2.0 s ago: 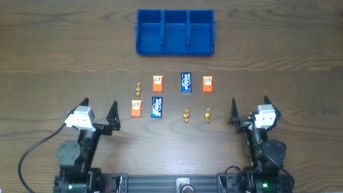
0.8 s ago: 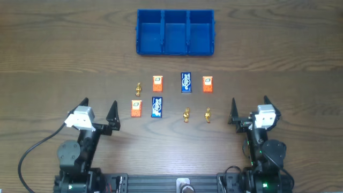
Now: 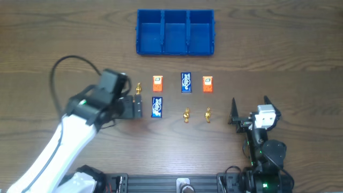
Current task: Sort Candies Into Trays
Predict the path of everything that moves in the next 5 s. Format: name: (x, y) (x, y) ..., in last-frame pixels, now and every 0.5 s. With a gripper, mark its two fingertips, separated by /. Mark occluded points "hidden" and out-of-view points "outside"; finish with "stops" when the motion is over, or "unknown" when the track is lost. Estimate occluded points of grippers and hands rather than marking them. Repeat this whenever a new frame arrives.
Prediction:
orange Tic Tac box: hidden (136, 108) (138, 108) hidden (151, 31) (151, 43) (151, 43) (151, 43) (151, 43) hidden hidden
orange Tic Tac box: (158, 84) (158, 84) (158, 84) (158, 84) (158, 84) (158, 84) (158, 84) hidden hidden (151, 43) (151, 43)
robot's left gripper: (118, 101)/(144, 102) (129, 107)/(150, 106) (139, 103)/(147, 103) (145, 26)/(155, 24) (149, 23)/(158, 22) (147, 45)/(172, 45) (154, 84)/(173, 85) (160, 83)/(167, 83) (145, 12)/(155, 11) (150, 26)/(158, 26) (175, 32)/(200, 33)

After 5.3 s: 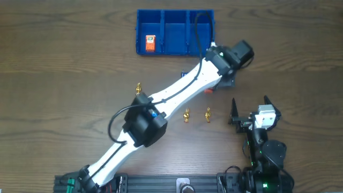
orange Tic Tac box: (207, 84) (207, 84) (207, 84) hidden hidden (147, 35) (147, 43) stops
robot's left gripper: (208, 77)/(229, 78) (204, 85)/(221, 86) (209, 81)/(217, 81) (150, 18)/(159, 17) (151, 31)/(158, 31) (145, 27)/(158, 27) outside (78, 86)/(109, 91) (88, 95)/(116, 100) stops
robot's right gripper: (234, 99)/(264, 96) (234, 99)/(264, 96) (234, 99)/(264, 96) (234, 99)/(264, 96) (234, 99)/(264, 96) (234, 99)/(264, 96) (234, 99)/(264, 96) (234, 99)/(264, 96) (234, 99)/(264, 96) (234, 99)/(264, 96) (227, 81)/(253, 80)

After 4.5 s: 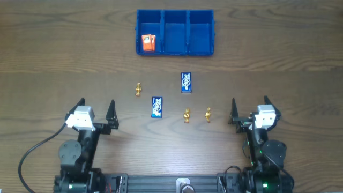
blue Eclipse mint pack: (156, 107) (156, 107) (156, 107) (156, 107) hidden hidden hidden hidden (180, 32) (180, 32) hidden
robot's right gripper: (234, 99)/(264, 96) (227, 81)/(253, 80) (148, 101)/(173, 98) (149, 110)/(164, 111) (156, 72)/(165, 72) (170, 34)/(177, 34) (164, 33)/(186, 35) (178, 79)/(202, 79) (177, 83)/(199, 84) (178, 85)/(185, 85) (166, 28)/(174, 29)

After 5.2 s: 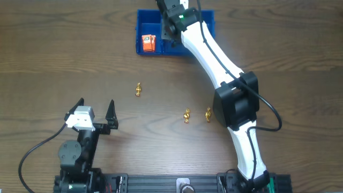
gold-wrapped candy: (138, 90) (138, 90) (138, 90) hidden (138, 90) hidden hidden hidden hidden (193, 43) (193, 43)
robot's right gripper: (172, 30)/(180, 31) (168, 28)/(188, 30) (134, 53)/(160, 50) (128, 91)/(147, 89) (137, 89)/(145, 89) (156, 52)/(160, 52) (200, 29)/(208, 30) (185, 55)/(204, 56) (182, 112)/(199, 114) (181, 116)/(191, 116) (186, 109)/(190, 110)

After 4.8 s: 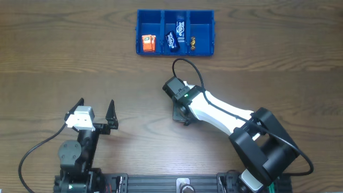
gold-wrapped candy: hidden (208, 115) (208, 115) (208, 115) (208, 115) hidden hidden hidden (195, 35) stops
robot's right gripper: (184, 116)/(188, 116) (199, 40)/(204, 41) (195, 31)/(208, 32) (201, 98)/(219, 99) (202, 113)/(216, 115) (203, 113)/(211, 113) (203, 104)/(206, 105) (201, 22)/(205, 22) (195, 23)/(212, 23) (241, 23)/(277, 26) (243, 84)/(274, 87)

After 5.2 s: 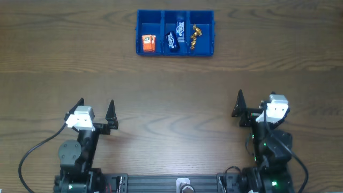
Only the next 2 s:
robot's right gripper: (241, 90)/(271, 92) (241, 95)/(271, 97) (238, 97)/(268, 97) stops

